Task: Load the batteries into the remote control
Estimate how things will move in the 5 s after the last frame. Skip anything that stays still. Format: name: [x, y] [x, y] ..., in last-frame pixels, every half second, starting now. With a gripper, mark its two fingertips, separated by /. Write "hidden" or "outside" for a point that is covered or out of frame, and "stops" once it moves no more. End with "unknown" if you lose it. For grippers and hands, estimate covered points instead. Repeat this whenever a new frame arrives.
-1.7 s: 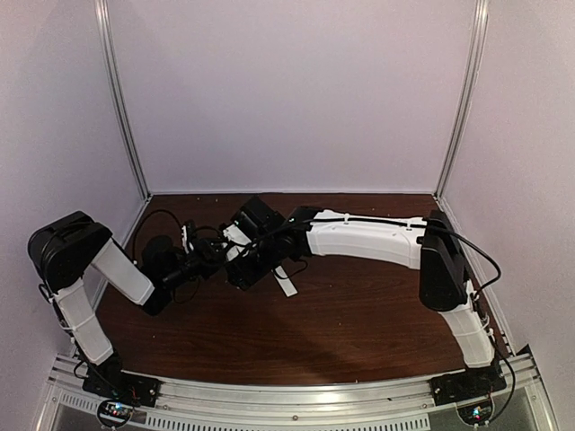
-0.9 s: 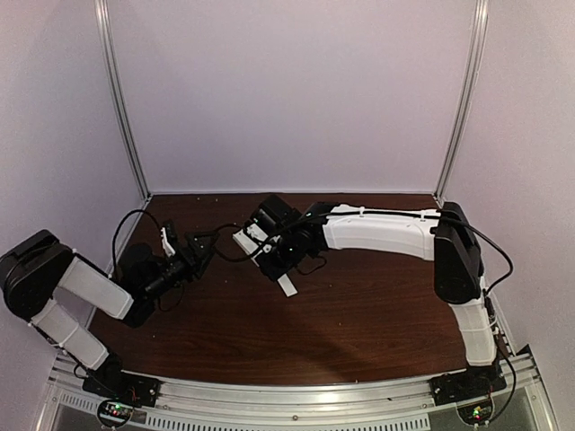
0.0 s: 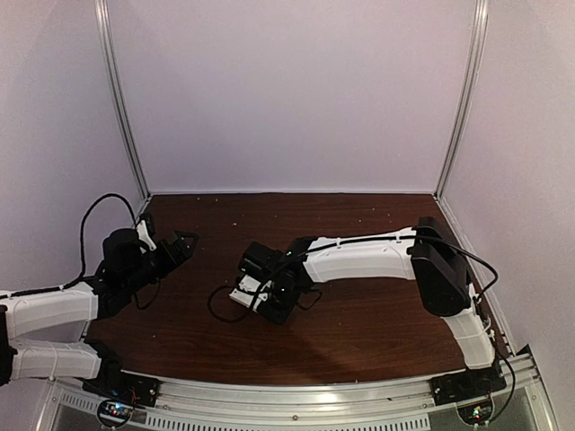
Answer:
white battery cover: hidden hidden [280, 275] [280, 275] [281, 273] [284, 270] [285, 269] [285, 269] [284, 272] [287, 280] [295, 295]
robot's left gripper: [178, 252]/[196, 236] [176, 255]/[195, 239] [176, 255]/[197, 241] [174, 258]/[196, 244] [170, 247]/[196, 237] [186, 226]/[212, 232] [203, 204]/[224, 229] [205, 211]/[225, 238] [205, 217]/[225, 245] [211, 220]/[229, 250] [254, 240]/[258, 275]
robot's right gripper: [271, 317]/[276, 309] [262, 311]/[278, 287] [288, 278]/[304, 265] [282, 286]/[300, 272] [283, 290]/[292, 284] [289, 283]/[294, 279] [295, 252]/[303, 247] [297, 274]/[305, 269] [298, 279]/[299, 278] [310, 293]/[310, 293] [310, 299]/[310, 299]

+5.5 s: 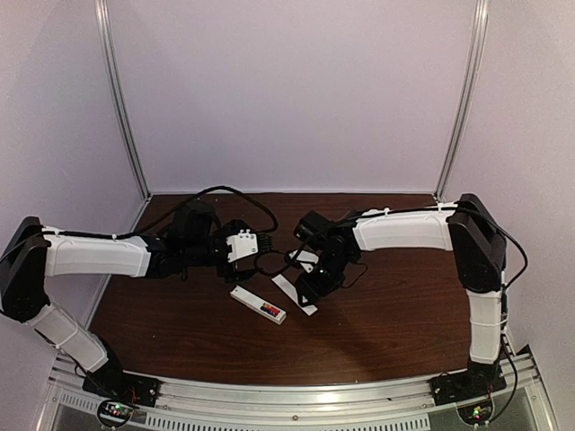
white battery cover: [295, 295] [294, 295] [293, 289] [294, 271] [292, 270] [293, 278] [290, 300] [264, 368] [262, 373] stops
robot's left gripper: [256, 234]/[261, 269] [241, 229]/[251, 263] [240, 228]/[251, 264] [242, 231]/[250, 270] [255, 239]/[257, 274] [272, 253]/[268, 281] [279, 275]/[275, 290] [278, 281]/[276, 286] [242, 280]/[244, 292] [245, 318]/[245, 318] [244, 355]/[244, 355]
robot's right gripper: [302, 304]/[316, 295] [298, 309]/[312, 297] [304, 305]/[309, 300] [304, 282]/[310, 278] [302, 283]/[308, 279] [302, 288]/[307, 285] [304, 299]/[309, 297] [310, 302]/[316, 299] [315, 326]/[323, 315] [295, 357]/[305, 351] [293, 374]/[304, 369]

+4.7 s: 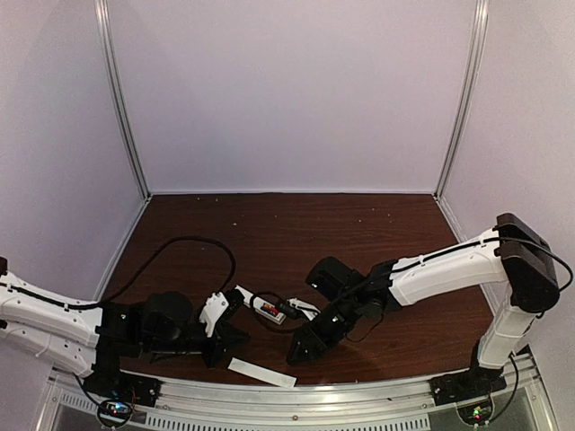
white battery cover: [262, 373] [262, 373] [262, 373] [263, 375] [262, 374] [259, 374] [261, 373] [265, 370] [263, 366] [261, 364] [261, 360]
robot's left gripper: [248, 337]/[248, 337] [237, 359]/[237, 359] [241, 368]/[241, 368] [256, 373]/[256, 373] [256, 371]/[256, 371] [258, 371]/[258, 371] [258, 370]/[258, 370] [266, 359]/[266, 359] [245, 323]/[247, 324] [240, 332]/[241, 332] [242, 337]/[242, 337]
robot's right gripper: [288, 363]/[298, 358] [289, 378]/[300, 373] [282, 380]/[292, 375] [287, 388]/[296, 383] [288, 389]/[297, 386] [282, 388]/[287, 389] [277, 384]/[282, 385] [292, 380]/[303, 378] [287, 385]/[299, 384] [269, 395]/[281, 394] [270, 384]/[285, 383]

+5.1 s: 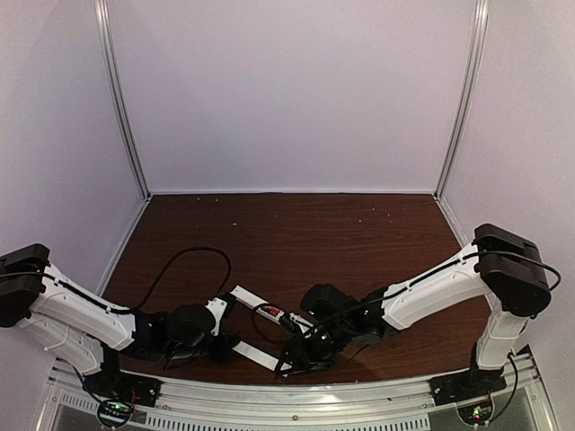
white battery cover: [261, 357] [257, 357] [251, 357] [251, 357] [251, 357] [251, 357] [251, 357] [250, 358] [249, 359] [250, 358] [254, 351]
robot's left gripper: [239, 339]/[239, 339] [234, 343]/[234, 343] [224, 309]/[238, 315] [267, 278]/[273, 305] [256, 327]/[246, 352] [242, 336]/[233, 356] [245, 341]/[236, 360] [248, 346]/[240, 362] [254, 354]/[246, 368] [254, 355]/[249, 364] [256, 348]/[252, 357]
robot's right gripper: [276, 372]/[291, 372] [283, 351]/[299, 351] [283, 348]/[300, 346] [324, 303]/[340, 300] [339, 291]/[355, 288] [334, 286]/[351, 283] [335, 282]/[352, 279] [336, 281]/[353, 279] [337, 278]/[354, 275] [339, 278]/[356, 275] [332, 293]/[345, 294]

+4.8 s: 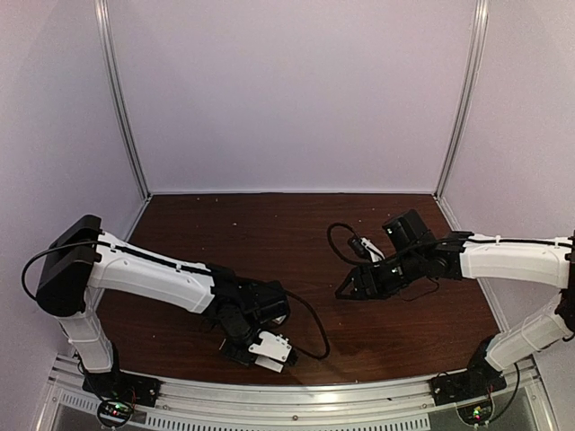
white battery cover: [251, 356] [262, 341] [268, 331] [271, 324] [274, 318] [277, 316] [277, 313] [279, 289] [281, 264] [274, 275] [262, 290]
robot's left gripper: [255, 351]/[251, 361] [264, 338]/[260, 348] [271, 323]/[268, 334] [272, 315]/[270, 326] [276, 310]/[274, 321] [279, 307]/[277, 318] [276, 291]/[273, 319] [200, 233]/[228, 263] [182, 250]/[211, 248] [200, 262]/[223, 252] [212, 266]/[230, 257]
robot's right gripper: [336, 295]/[351, 295] [322, 299]/[334, 301] [299, 314]/[309, 315] [298, 321]/[309, 320] [296, 325]/[305, 324] [291, 321]/[294, 321] [292, 316]/[292, 316] [307, 281]/[308, 281] [301, 260]/[301, 259] [293, 269]/[293, 269] [273, 289]/[273, 289]

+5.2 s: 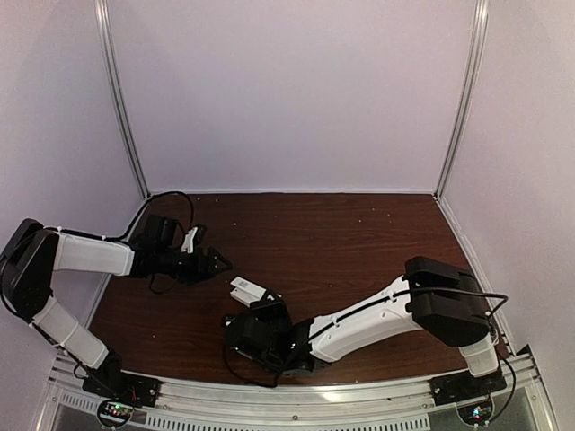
robot's left gripper: [215, 274]/[231, 266] [221, 281]/[237, 275] [224, 288]/[238, 284] [225, 291]/[239, 286] [226, 292]/[239, 289] [226, 292]/[239, 288] [226, 292]/[239, 288] [231, 291]/[242, 288] stops
robot's right gripper: [270, 292]/[270, 292] [271, 298]/[271, 298] [271, 300]/[271, 299] [268, 298]/[268, 297] [271, 301]/[270, 301] [271, 302]/[271, 302] [271, 303]/[271, 303] [272, 305]/[272, 304] [274, 312]/[271, 300] [270, 322]/[266, 292] [270, 335]/[274, 295]

